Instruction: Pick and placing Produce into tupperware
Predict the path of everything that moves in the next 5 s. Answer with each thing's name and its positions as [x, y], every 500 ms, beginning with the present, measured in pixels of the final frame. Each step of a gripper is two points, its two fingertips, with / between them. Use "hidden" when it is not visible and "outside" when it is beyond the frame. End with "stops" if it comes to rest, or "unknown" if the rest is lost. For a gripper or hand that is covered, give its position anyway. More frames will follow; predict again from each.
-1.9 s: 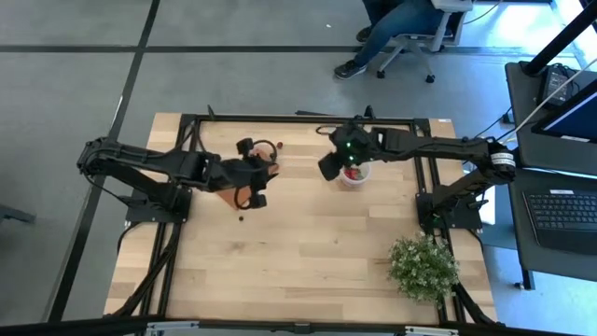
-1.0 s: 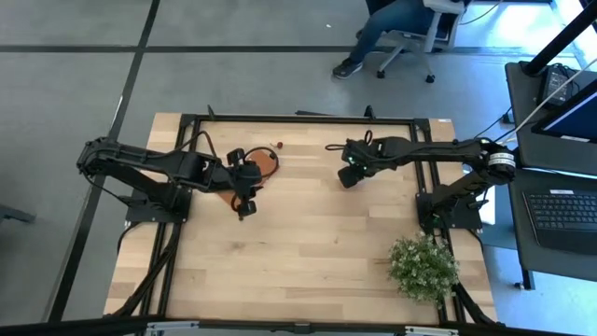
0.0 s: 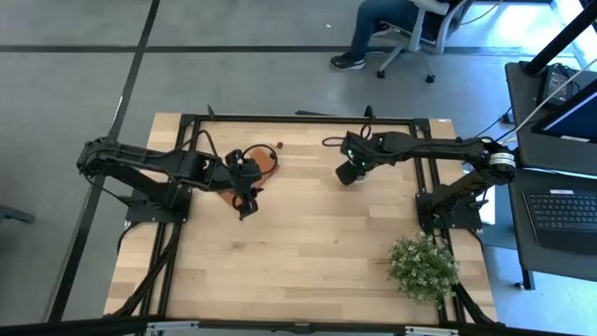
dark cherry: [241, 218] hidden hidden hidden hidden hidden hidden hidden hidden [354, 168] [355, 170]
robot's left gripper: [260, 179]/[263, 188] [248, 189]/[251, 200] [242, 206]/[243, 215] [241, 211]/[243, 219] [241, 215]/[243, 223] [242, 218]/[243, 222] [244, 219]/[245, 221] [290, 181]/[290, 182] [334, 150]/[334, 152] [354, 166]/[354, 167] [351, 165]/[351, 168]
robot's right gripper: [349, 170]/[358, 163] [325, 153]/[332, 141] [325, 153]/[332, 140] [326, 154]/[332, 141] [326, 154]/[333, 141] [326, 154]/[333, 141] [327, 154]/[333, 142] [357, 140]/[365, 128] [378, 132]/[387, 122] [371, 143]/[380, 133] [371, 142]/[380, 133]

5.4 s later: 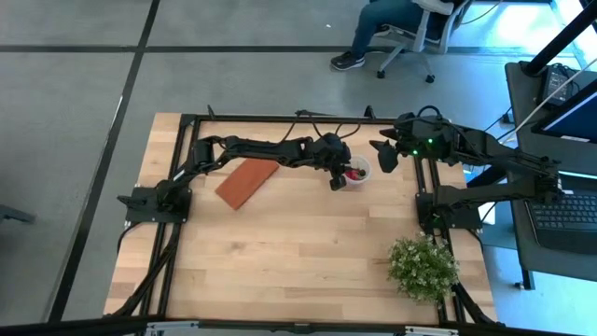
robot's left gripper: [351, 164]/[351, 167] [338, 142]/[340, 150] [281, 118]/[286, 126] [278, 128]/[283, 134] [279, 140]/[283, 145] [279, 141]/[284, 147] [279, 146]/[284, 151] [274, 147]/[279, 152] stops

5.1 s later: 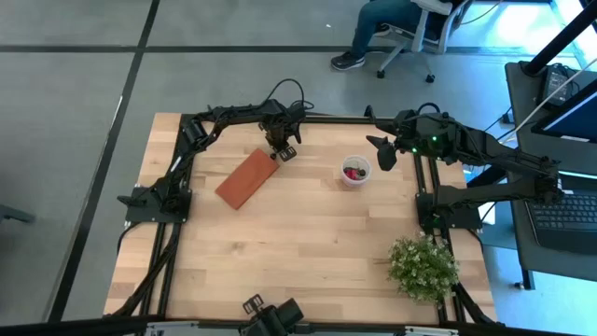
robot's left gripper: [278, 148]/[279, 149] [280, 142]/[280, 142] [333, 137]/[333, 137] [355, 153]/[355, 153] [355, 164]/[355, 165] [355, 167]/[355, 167] [354, 170]/[354, 170] [354, 169]/[354, 171] [353, 165]/[354, 168] [352, 164]/[354, 170] [312, 150]/[315, 156]

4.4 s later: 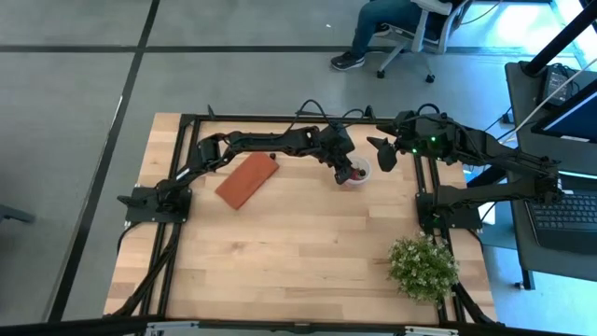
robot's left gripper: [352, 164]/[354, 169] [328, 155]/[330, 161] [284, 135]/[287, 142] [282, 131]/[285, 138] [275, 129]/[284, 138] [271, 142]/[279, 151] [269, 148]/[277, 156] [268, 155]/[276, 162] [270, 155]/[277, 163] [272, 158]/[276, 161] [276, 158]/[278, 161]

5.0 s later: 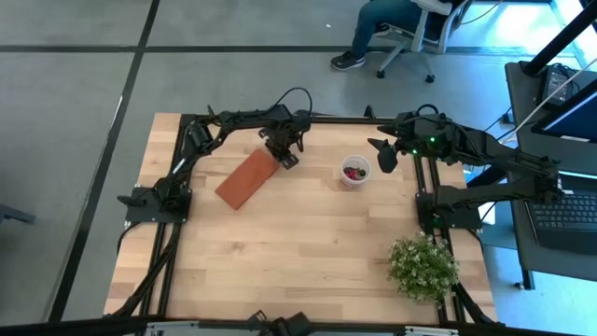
robot's left gripper: [276, 158]/[278, 161] [320, 155]/[322, 158] [351, 158]/[352, 163] [355, 159]/[357, 163] [350, 167]/[352, 171] [350, 167]/[351, 172] [350, 168]/[351, 172] [350, 167]/[352, 173] [350, 152]/[352, 161] [321, 104]/[323, 114] [263, 112]/[267, 122]
robot's right gripper: [369, 140]/[377, 129] [369, 140]/[378, 129] [369, 140]/[377, 129] [369, 140]/[378, 129] [369, 140]/[378, 129] [369, 140]/[378, 129] [369, 140]/[378, 129] [369, 141]/[378, 130] [373, 140]/[381, 129] [385, 137]/[394, 126] [397, 142]/[405, 131]

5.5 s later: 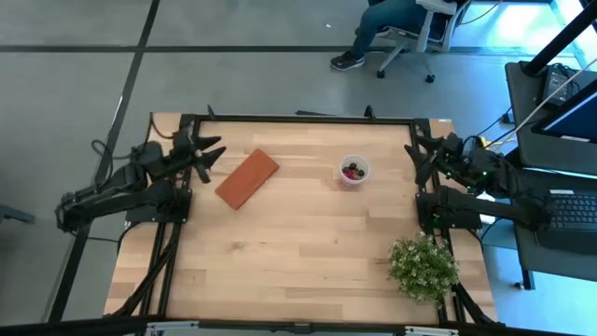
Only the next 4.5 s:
robot's left gripper: [222, 139]/[227, 146] [216, 143]/[220, 150] [225, 147]/[229, 154] stops
robot's right gripper: [404, 146]/[412, 136] [407, 148]/[415, 138] [399, 149]/[407, 140] [388, 153]/[396, 144] [382, 155]/[389, 146] stops

